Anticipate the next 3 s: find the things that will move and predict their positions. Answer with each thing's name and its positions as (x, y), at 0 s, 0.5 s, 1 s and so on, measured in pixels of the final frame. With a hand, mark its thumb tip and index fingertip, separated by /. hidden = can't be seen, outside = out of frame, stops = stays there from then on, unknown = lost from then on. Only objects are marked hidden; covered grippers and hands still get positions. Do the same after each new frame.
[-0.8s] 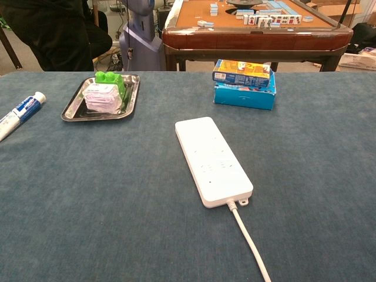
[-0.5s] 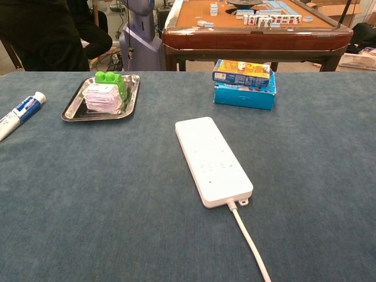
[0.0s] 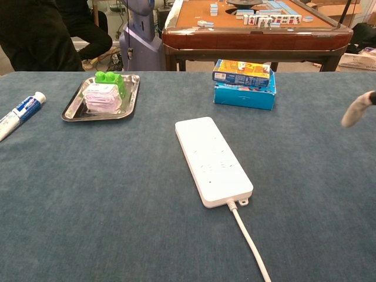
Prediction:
robot hand: (375, 132)/(345, 125) (302, 143)/(280, 150) (250, 155)/(234, 170) (238, 163)/(224, 179) (237, 163)/(224, 180) (235, 150)/(217, 162) (345, 112)/(312, 90)

